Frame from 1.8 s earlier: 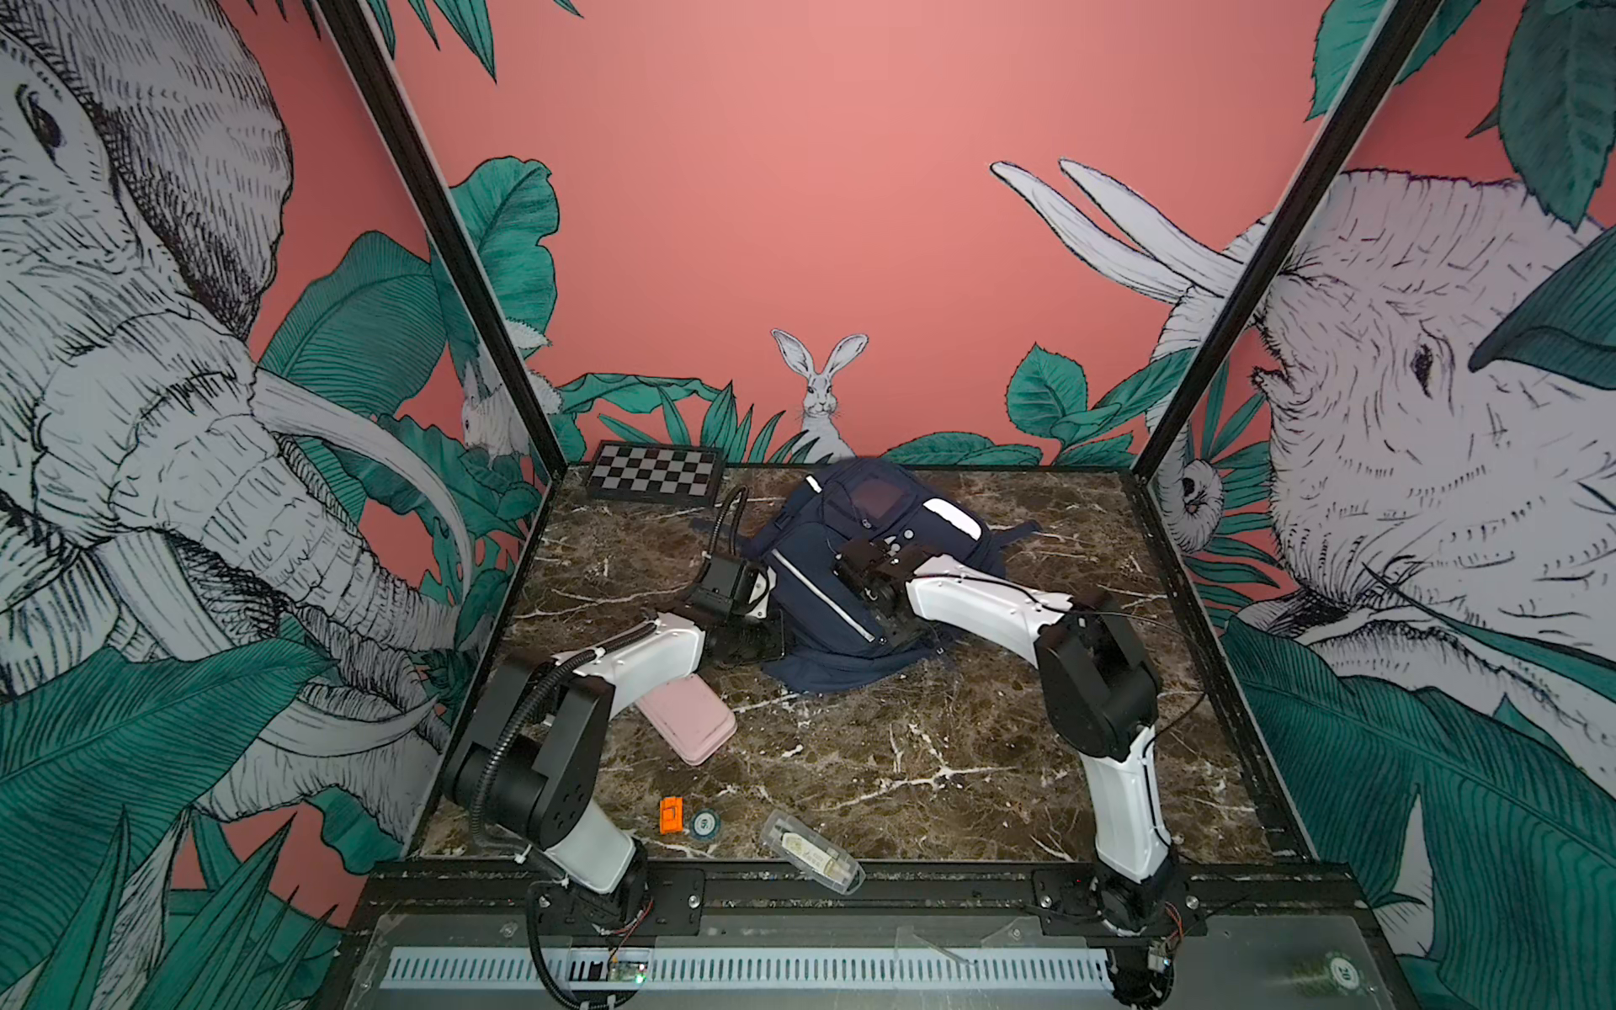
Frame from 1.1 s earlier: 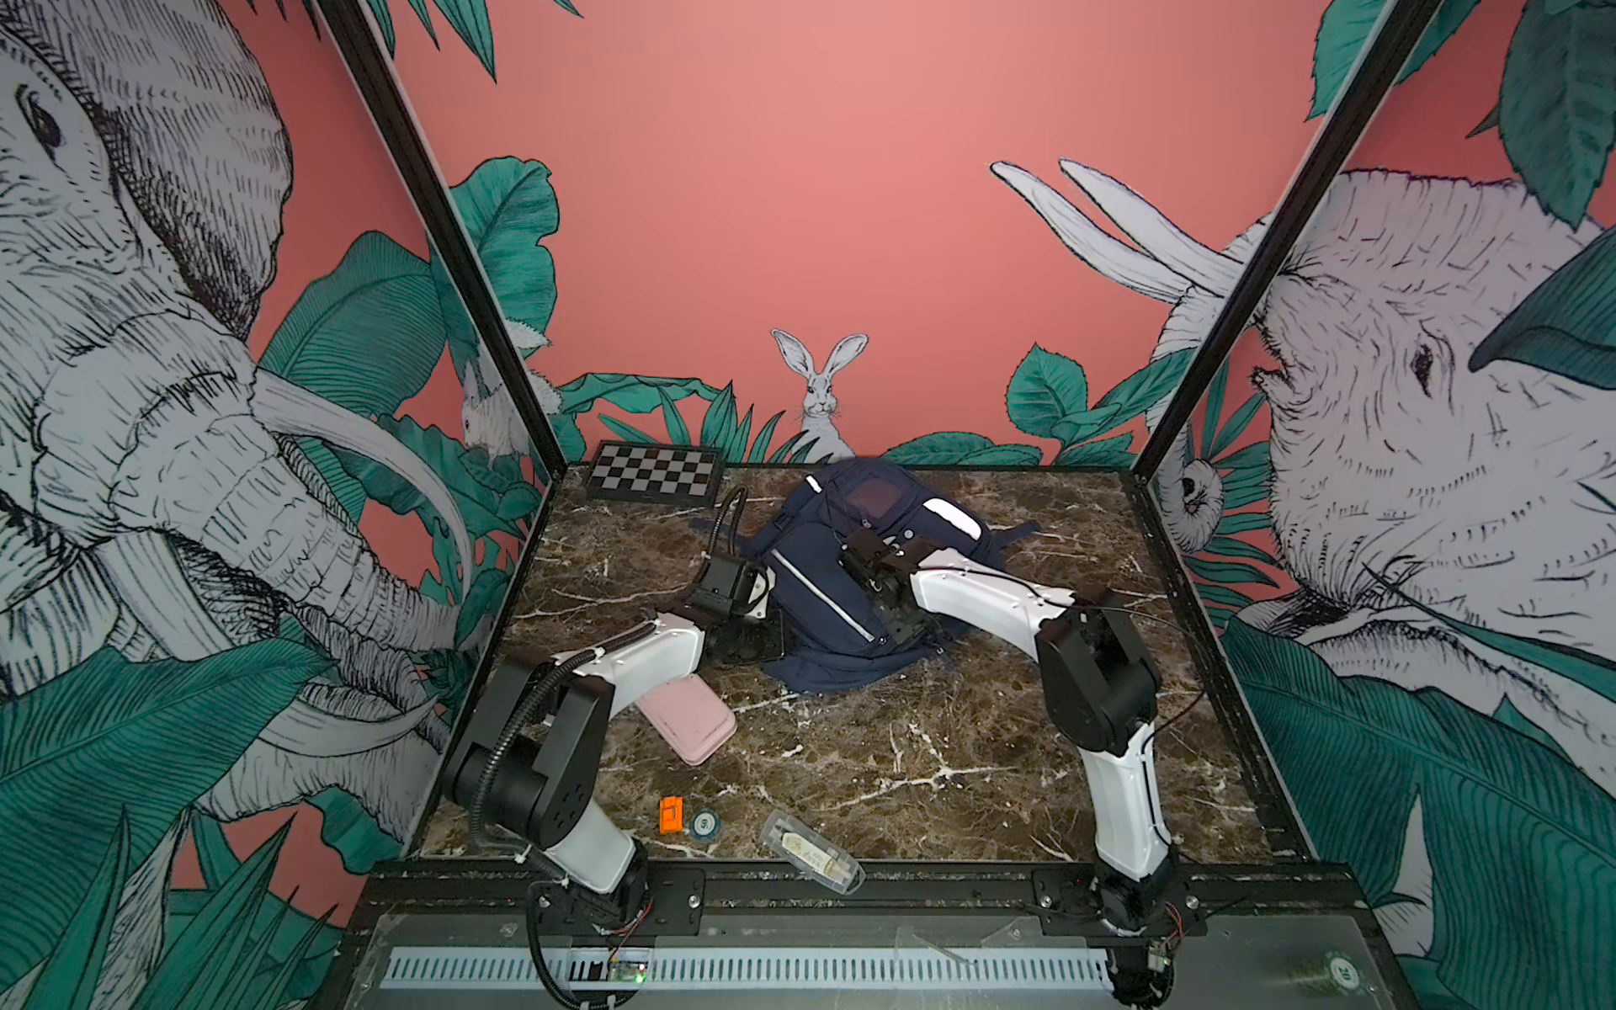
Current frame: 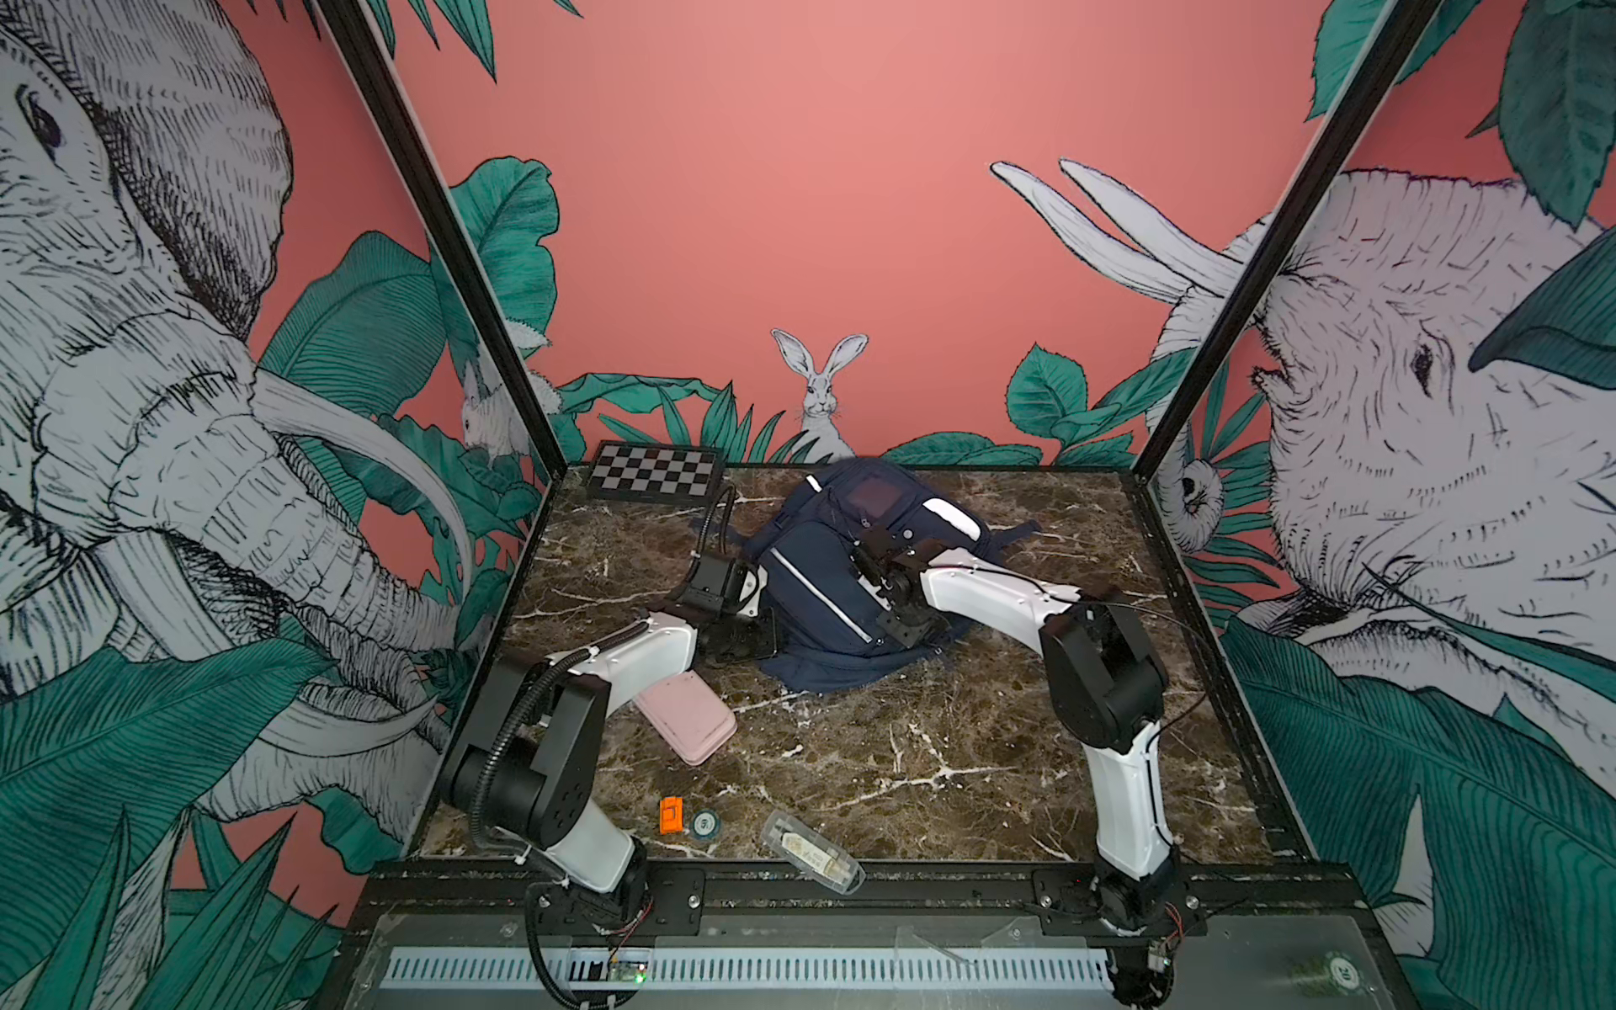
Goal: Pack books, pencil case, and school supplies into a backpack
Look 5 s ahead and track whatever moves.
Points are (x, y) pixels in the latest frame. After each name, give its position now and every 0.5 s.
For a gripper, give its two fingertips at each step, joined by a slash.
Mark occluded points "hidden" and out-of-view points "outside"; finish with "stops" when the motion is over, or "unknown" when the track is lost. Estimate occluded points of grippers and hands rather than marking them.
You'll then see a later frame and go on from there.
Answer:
navy blue backpack: (866, 573) (866, 573) (866, 573) (874, 576) (880, 576) (899, 578) (919, 591) stops
left gripper: (775, 644)/(773, 631) (775, 644)/(773, 631) (775, 644)/(773, 631) (786, 645)/(784, 633) (814, 655)/(814, 643) (899, 677)/(901, 664) (912, 684)/(914, 672) (906, 687)/(909, 674) (917, 677)/(921, 665) (928, 667)/(932, 657) (940, 666)/(945, 656)
right gripper: (881, 621)/(896, 634) (891, 614)/(906, 631) (904, 624)/(919, 644) (902, 636)/(913, 653) (931, 623)/(936, 636) (1000, 583)/(1002, 593) (1002, 649)/(1005, 659) (962, 672)/(965, 682) (984, 650)/(986, 660) (1007, 629)/(1007, 639) (1021, 616)/(1021, 626)

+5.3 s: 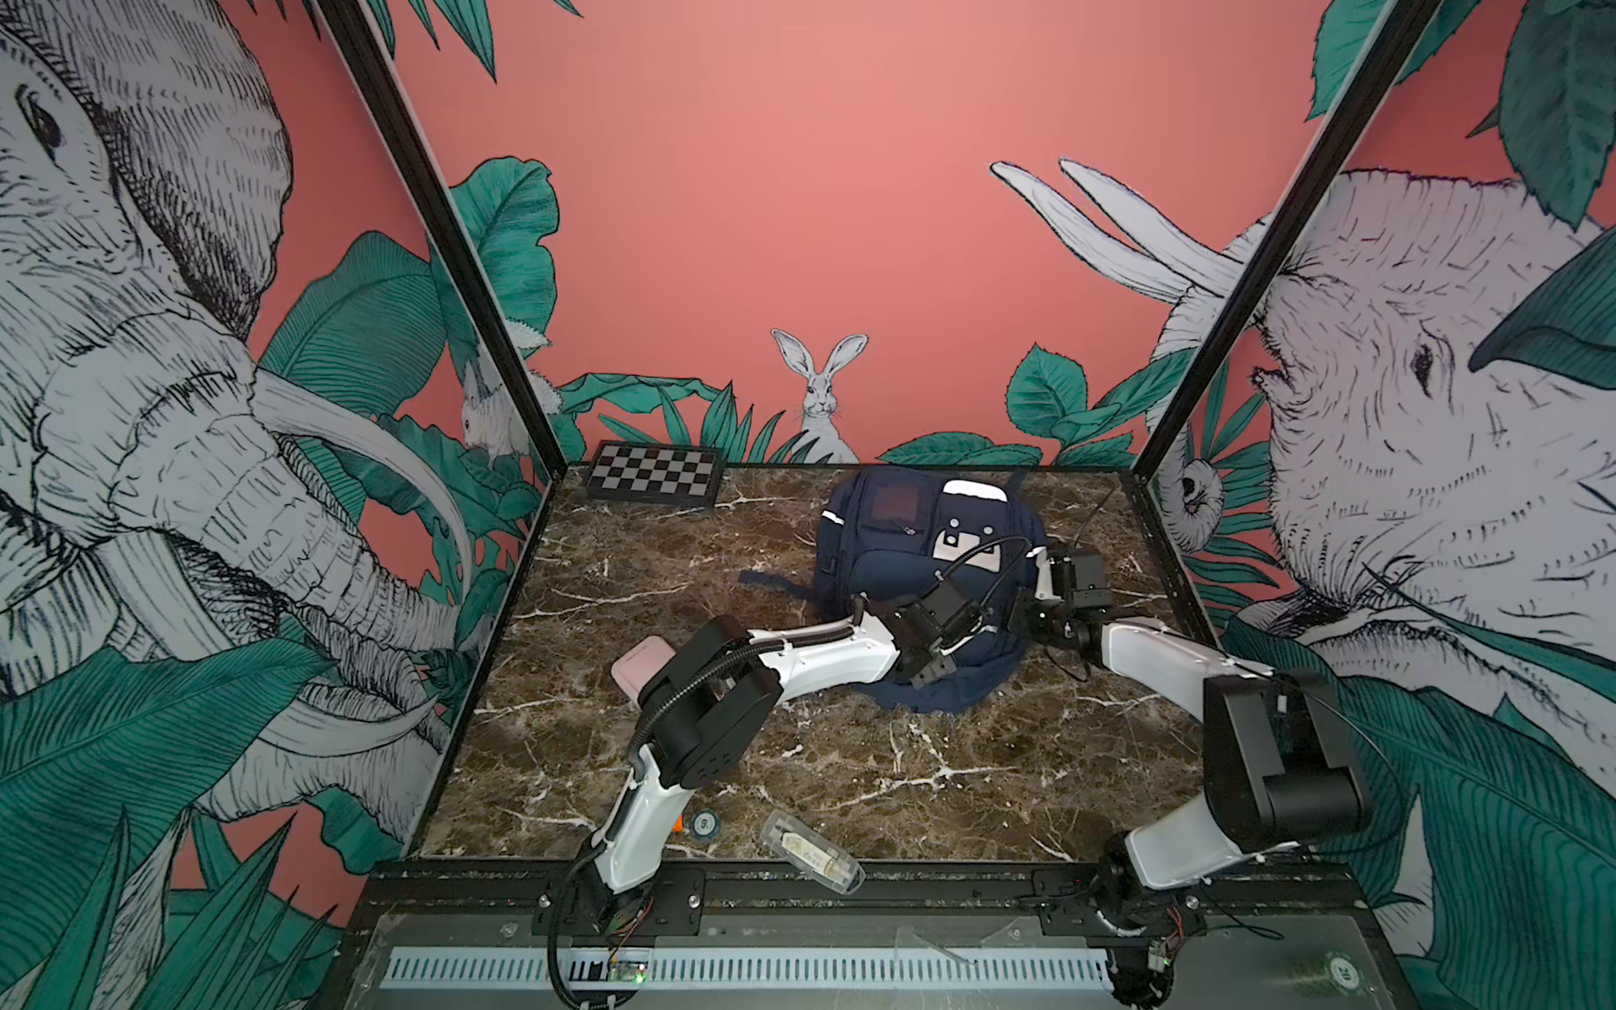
navy blue backpack: (929, 583) (929, 583) (932, 585) (936, 587) (936, 590) (934, 591) (913, 590) (880, 590) (877, 593) (877, 580) (877, 576)
left gripper: (949, 672)/(954, 664) (960, 667)/(965, 659) (952, 648)/(957, 640) (945, 629)/(950, 621) (938, 622)/(943, 615) (931, 625)/(936, 617) (916, 632)/(921, 625) (909, 640)/(914, 633) (934, 637)/(939, 629) (926, 612)/(931, 604) (934, 604)/(939, 597)
right gripper: (1023, 616)/(1023, 626) (1030, 619)/(1030, 629) (1030, 631)/(1029, 641) (1030, 644)/(1028, 654) (1018, 653)/(1015, 663) (1001, 658)/(998, 668) (990, 635)/(988, 645) (985, 595)/(985, 605) (993, 587)/(993, 597) (991, 607)/(991, 617) (965, 634)/(965, 645)

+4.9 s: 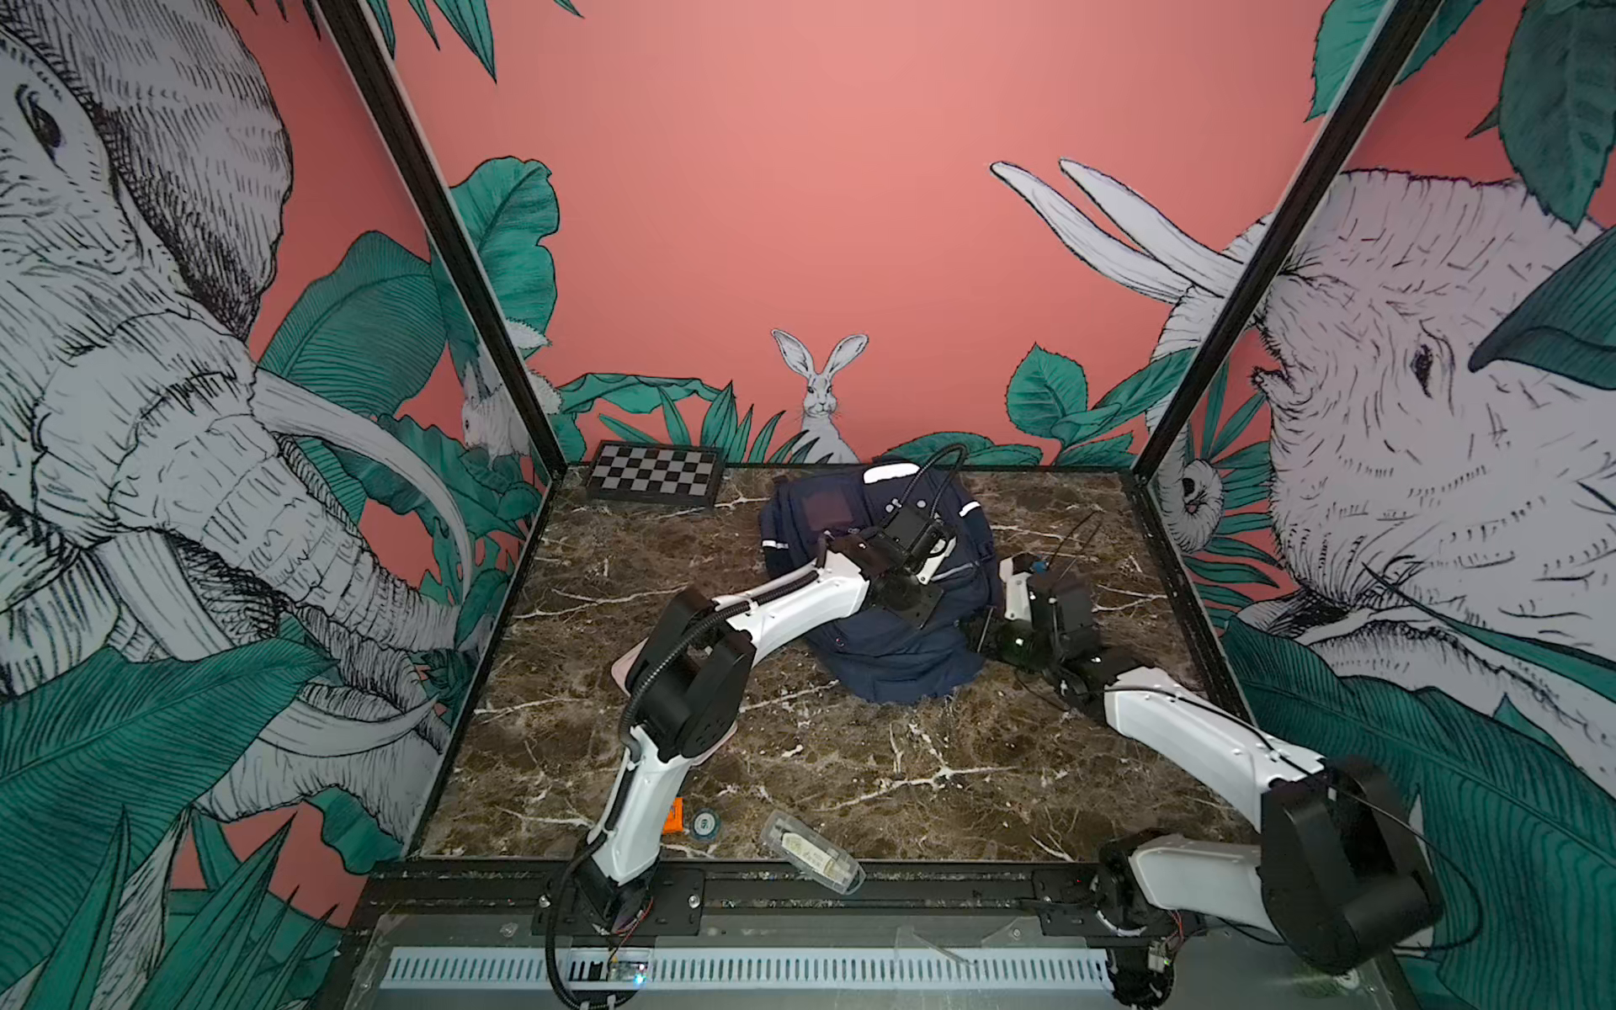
navy blue backpack: (879, 578) (877, 570) (893, 568) (898, 566) (891, 558) (913, 563) (927, 566) (927, 566) (927, 566) (927, 566) (901, 561)
left gripper: (934, 606)/(939, 598) (937, 596)/(942, 589) (964, 585)/(969, 578) (981, 571)/(986, 564) (972, 563)/(977, 555) (918, 586)/(923, 579) (891, 609)/(896, 601) (874, 634)/(879, 626) (877, 630)/(882, 623) (879, 634)/(884, 626) (876, 646)/(881, 639)
right gripper: (975, 631)/(975, 641) (946, 639)/(946, 649) (997, 620)/(997, 630) (999, 627)/(999, 638) (954, 646)/(954, 656) (999, 648)/(999, 658) (1030, 644)/(1030, 654) (1035, 641)/(1035, 651) (1023, 646)/(1023, 656) (1000, 654)/(1000, 664) (912, 639)/(912, 649)

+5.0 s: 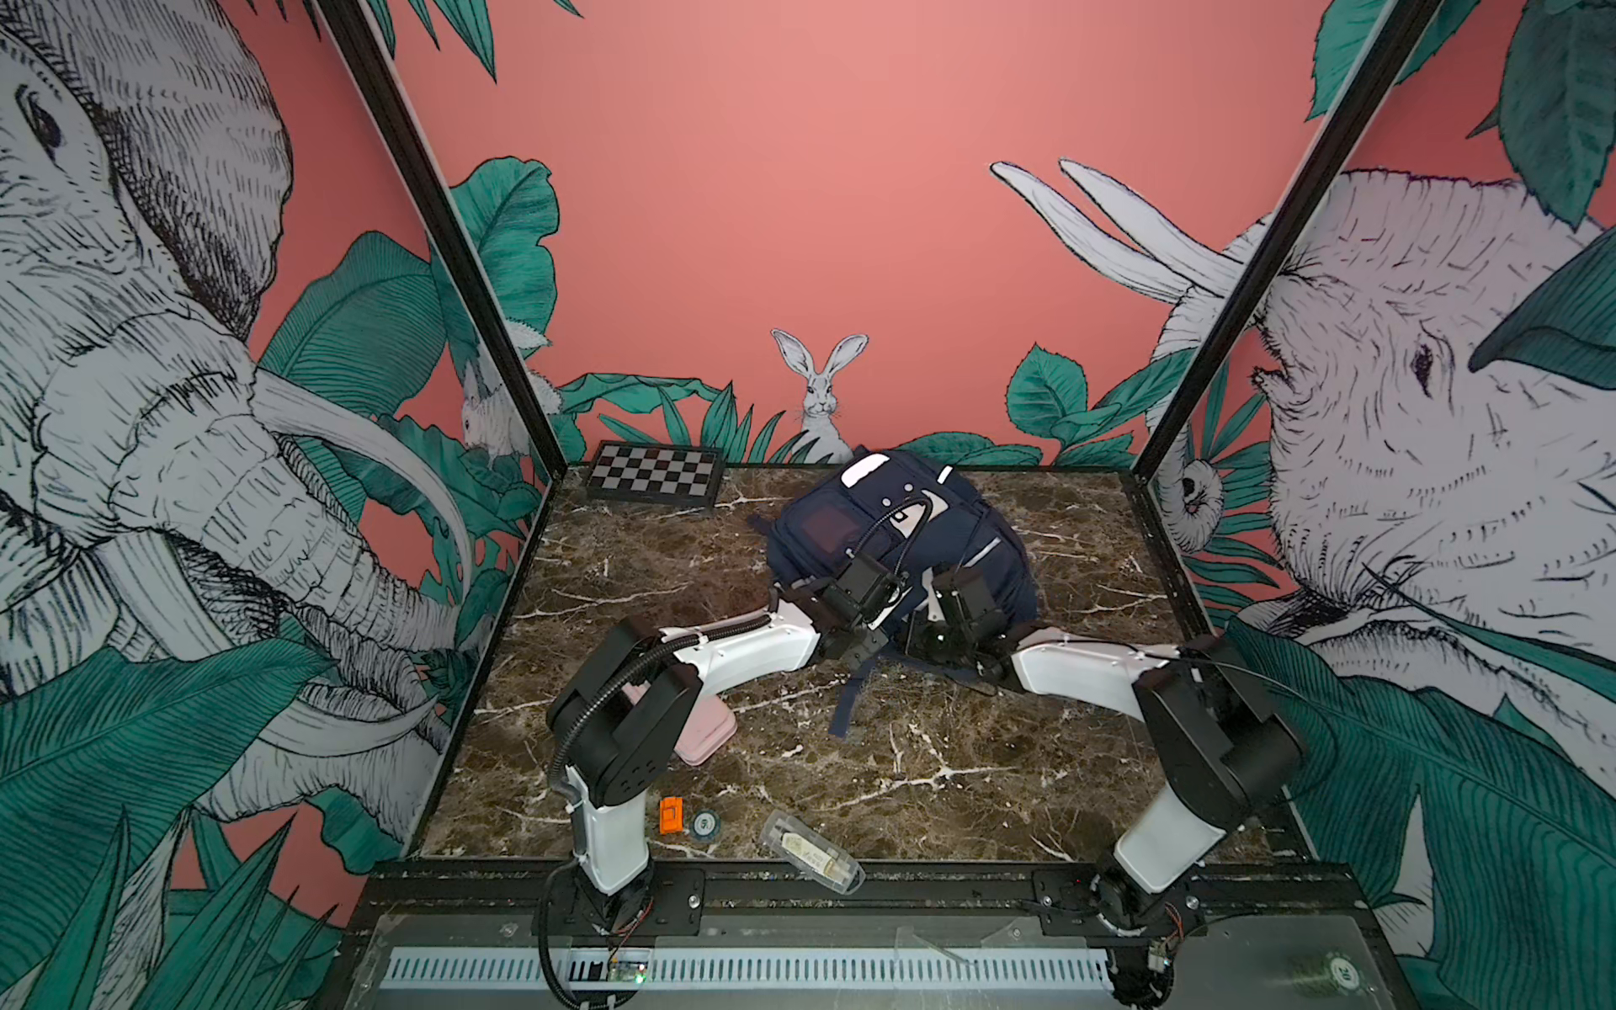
navy blue backpack: (901, 561) (906, 561) (932, 568) (941, 572) (939, 573) (924, 573) (917, 573) (917, 573) (913, 574) (895, 577) (876, 581)
left gripper: (876, 646)/(881, 639) (843, 634)/(848, 626) (856, 627)/(861, 619) (859, 627)/(864, 620) (856, 634)/(861, 626) (808, 609)/(816, 598) (800, 585)/(811, 573) (833, 602)/(845, 585) (834, 609)/(843, 592) (799, 610)/(804, 585) (765, 611)/(765, 578)
right gripper: (912, 639)/(912, 649) (937, 646)/(937, 656) (986, 652)/(986, 662) (976, 649)/(976, 659) (927, 641)/(927, 651) (982, 644)/(982, 654) (993, 651)/(993, 661) (1007, 641)/(1007, 652) (995, 611)/(995, 624) (947, 612)/(947, 625) (899, 614)/(899, 626)

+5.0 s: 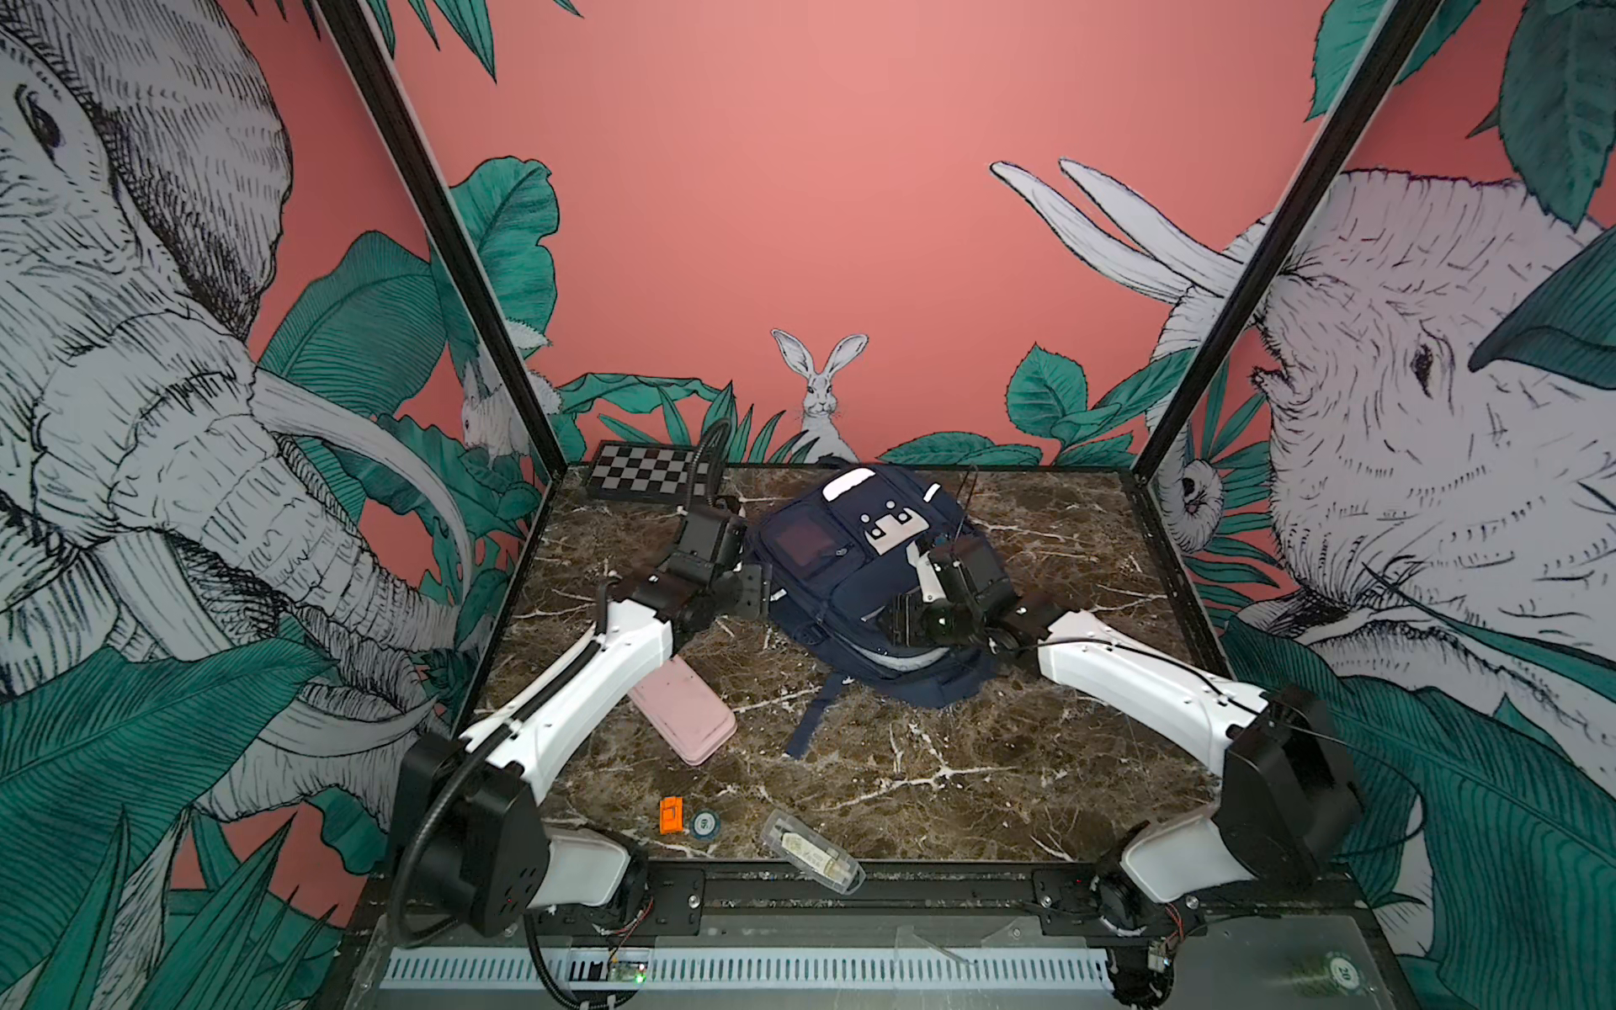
pink pencil case: (674, 699) (674, 699) (674, 699) (674, 699) (682, 694) (712, 673) stops
left gripper: (765, 611)/(765, 578) (726, 667)/(713, 625) (687, 722)/(662, 672) (684, 715)/(654, 674) (687, 707)/(662, 672) (703, 680)/(690, 651) (711, 675)/(704, 648) (706, 671)/(703, 643) (704, 667)/(704, 641) (699, 667)/(699, 639) (702, 680)/(701, 651)
right gripper: (899, 614)/(899, 626) (819, 635)/(826, 651) (740, 656)/(752, 677) (710, 654)/(720, 674) (704, 667)/(715, 687) (737, 657)/(733, 678) (743, 637)/(735, 657) (746, 632)/(736, 652) (752, 634)/(740, 654) (742, 639)/(730, 659) (731, 648)/(718, 667)

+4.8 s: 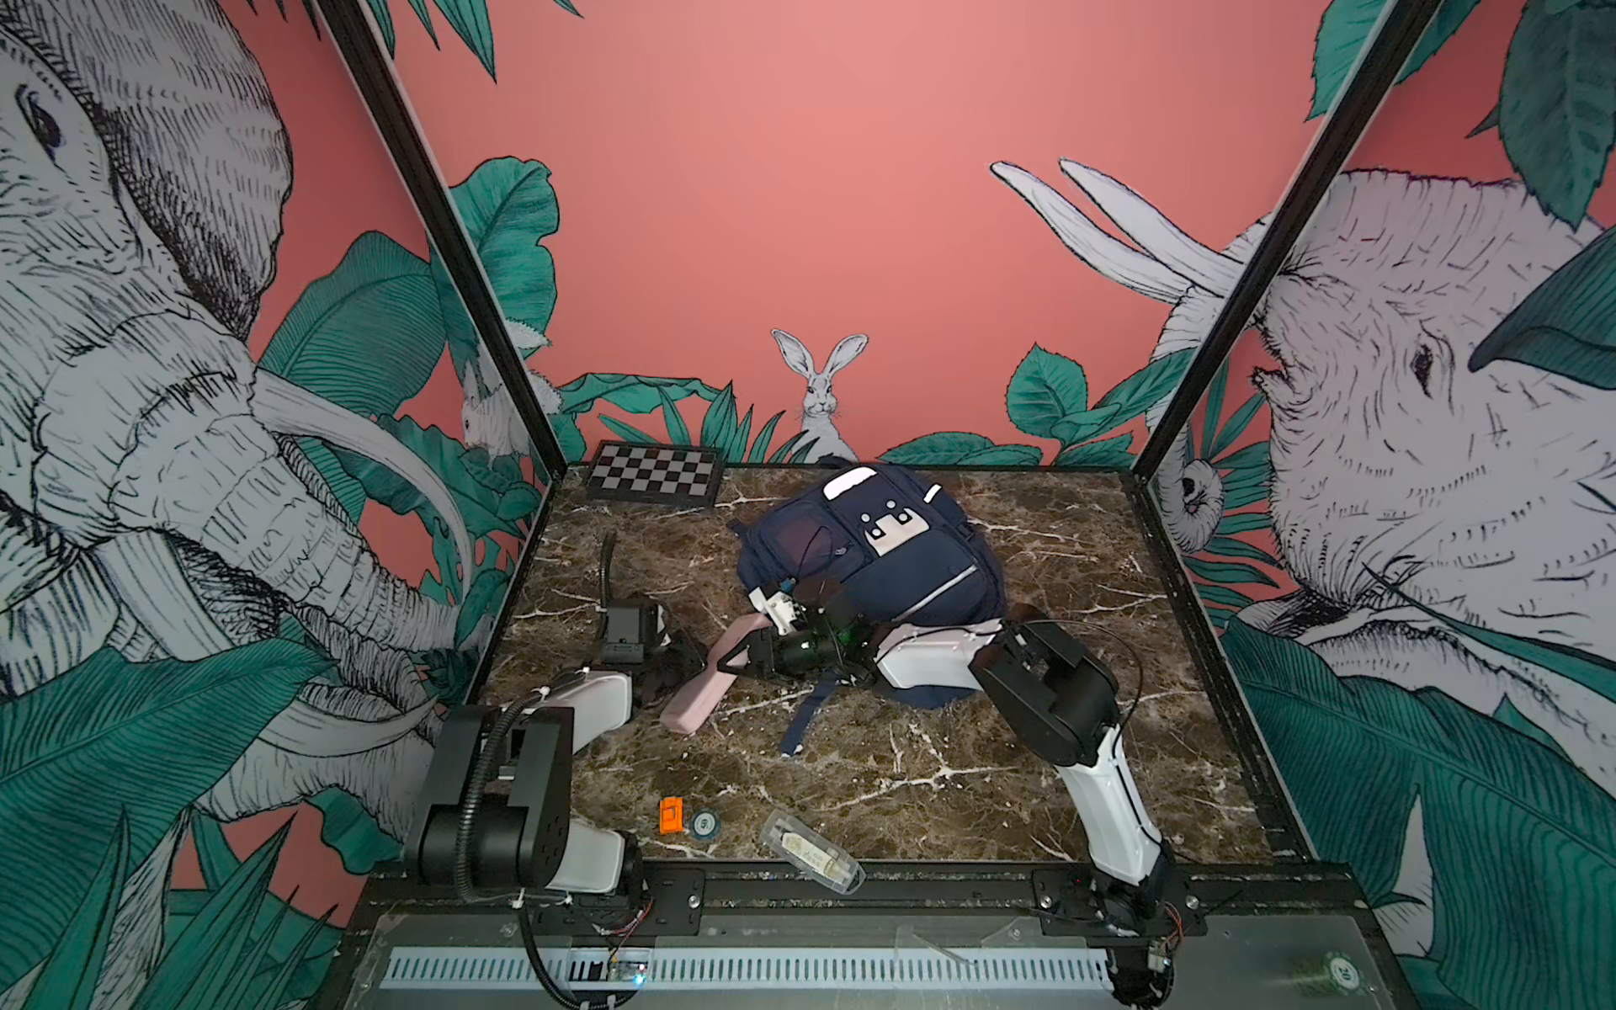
pink pencil case: (715, 674) (729, 680) (741, 683) (757, 676) (807, 618) (962, 621) (1028, 645) (1043, 666) (1043, 672) (1035, 662) (1010, 646)
left gripper: (702, 672)/(702, 644) (702, 690)/(700, 660) (706, 696)/(703, 666) (715, 688)/(710, 657) (736, 642)/(733, 607) (855, 643)/(866, 611) (932, 664)/(949, 640) (958, 674)/(976, 654) (960, 666)/(973, 651) (955, 636)/(965, 626) (947, 603)/(957, 593)
right gripper: (730, 646)/(717, 667) (733, 650)/(719, 668) (739, 654)/(725, 670) (751, 651)/(739, 663) (802, 609)/(789, 600) (960, 614)/(946, 602) (1030, 638)/(1016, 624) (1045, 657)/(1033, 642) (1045, 662)/(1033, 646) (1039, 653)/(1026, 637) (1015, 639)/(1002, 624)

